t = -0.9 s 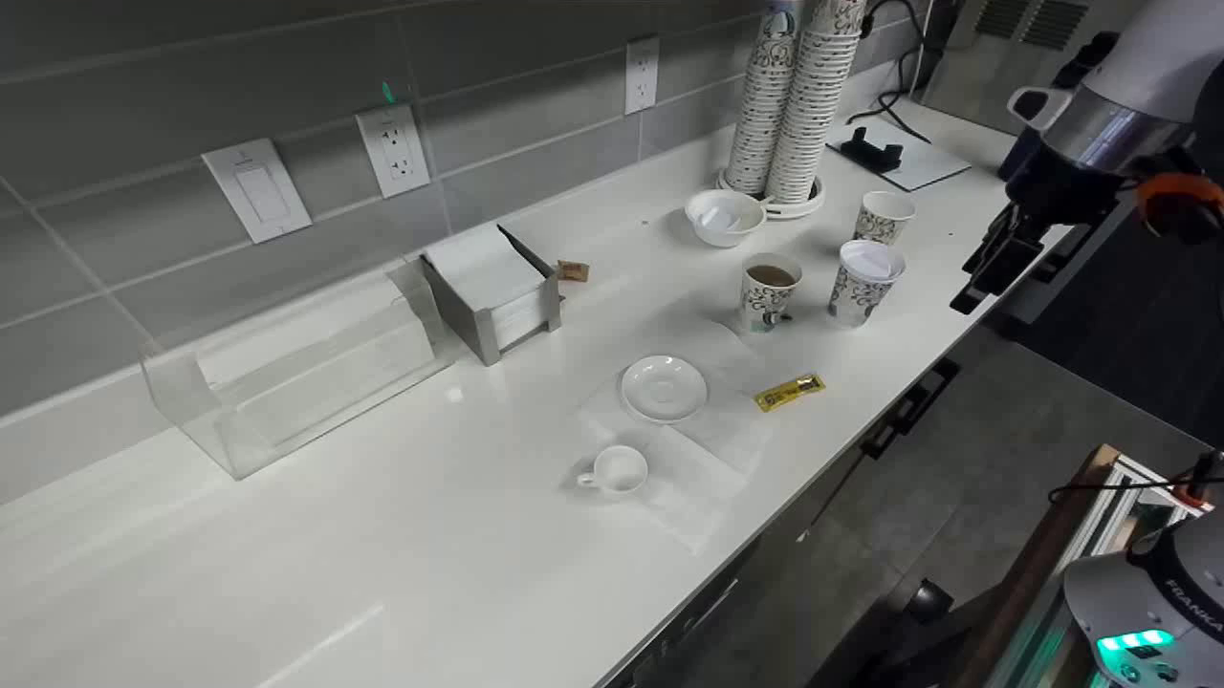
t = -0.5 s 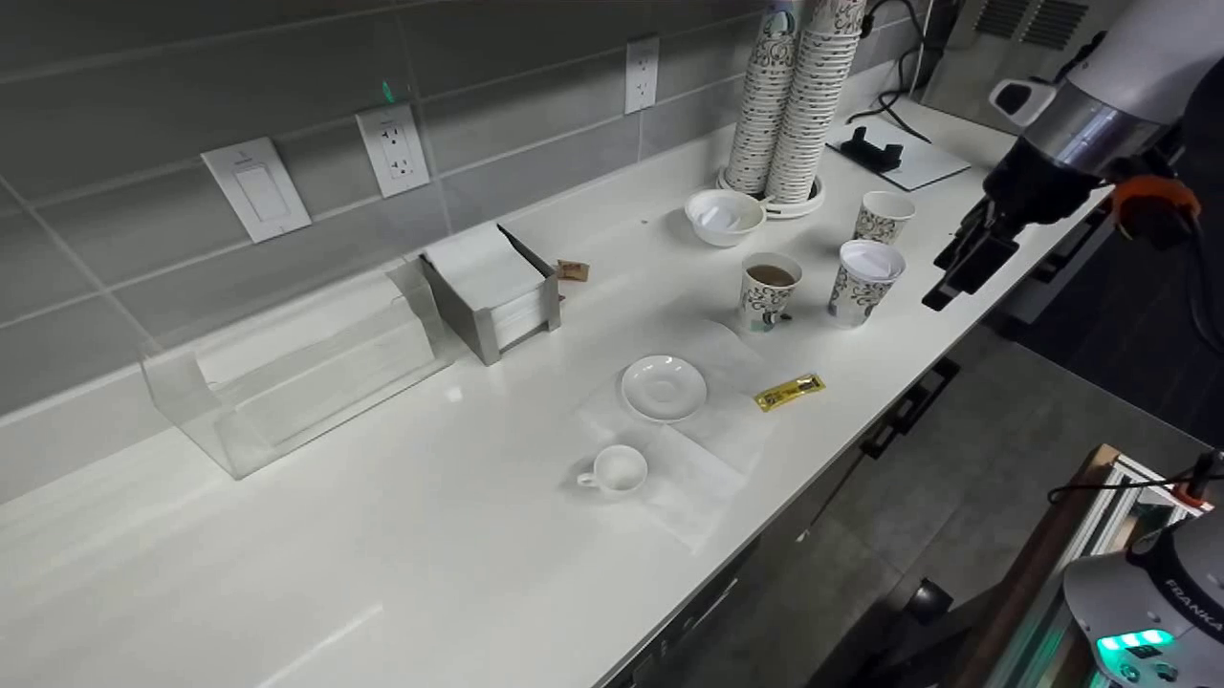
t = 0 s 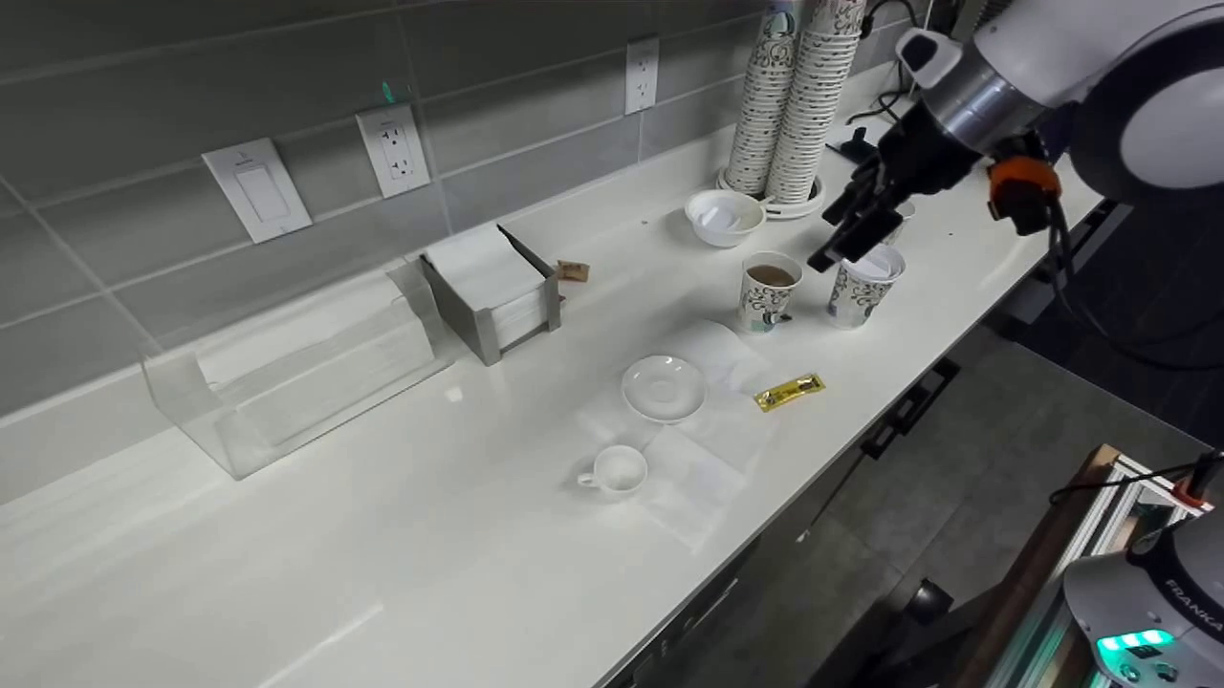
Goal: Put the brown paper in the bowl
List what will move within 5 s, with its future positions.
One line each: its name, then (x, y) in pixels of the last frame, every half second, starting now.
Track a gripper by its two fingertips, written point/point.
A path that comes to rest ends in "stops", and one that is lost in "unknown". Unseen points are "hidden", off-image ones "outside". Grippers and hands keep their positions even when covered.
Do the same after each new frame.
small brown paper packet: (572, 271) (572, 271) (572, 271) (572, 271) (572, 271) (572, 271) (572, 271) (572, 271) (569, 268) (568, 238) (614, 189)
gripper: (829, 220)/(816, 264) (703, 227)/(687, 267) (684, 230)/(668, 269) (630, 236)/(621, 276) (617, 228)/(607, 268) (615, 245)/(604, 283) (592, 244)/(583, 276) (583, 263)/(577, 284) (576, 269)/(573, 278) (577, 249)/(577, 249) (619, 192)/(618, 193)

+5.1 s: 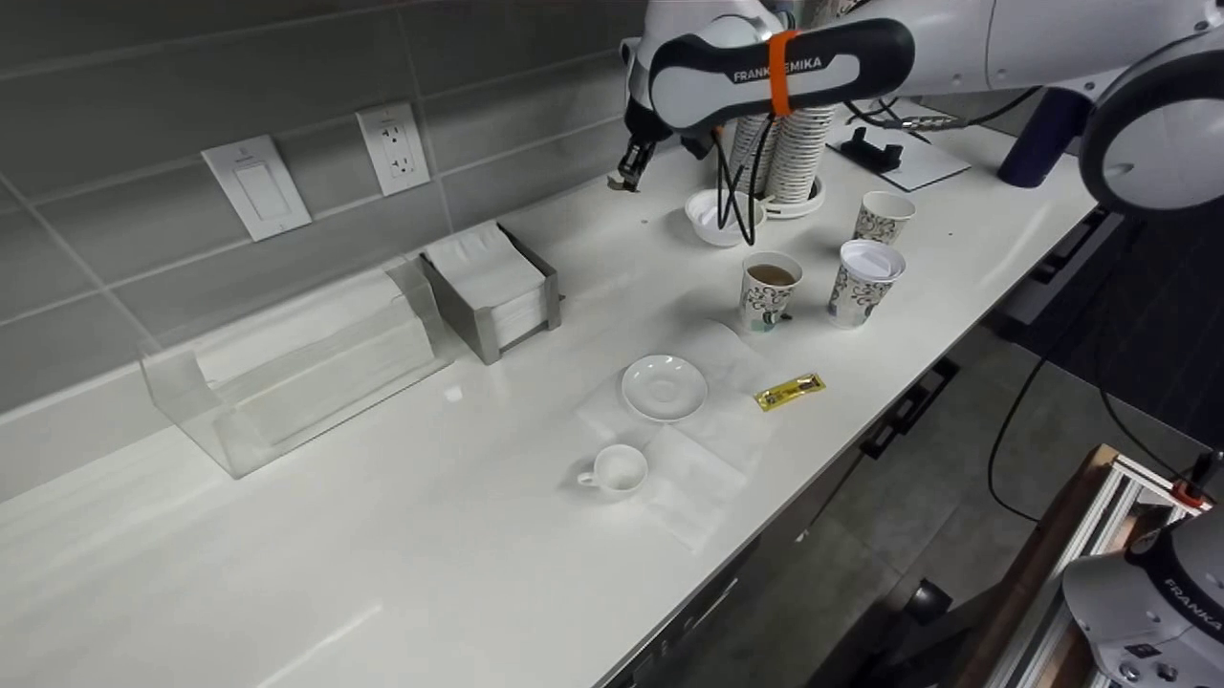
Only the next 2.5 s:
small brown paper packet: (622, 182) (709, 169) (720, 176) (725, 184) (721, 199) (717, 213)
gripper: (630, 188)/(630, 188) (719, 178)/(719, 179) (734, 204)/(734, 204) (734, 198)/(732, 198) (730, 191)/(706, 199) (687, 168)/(650, 183)

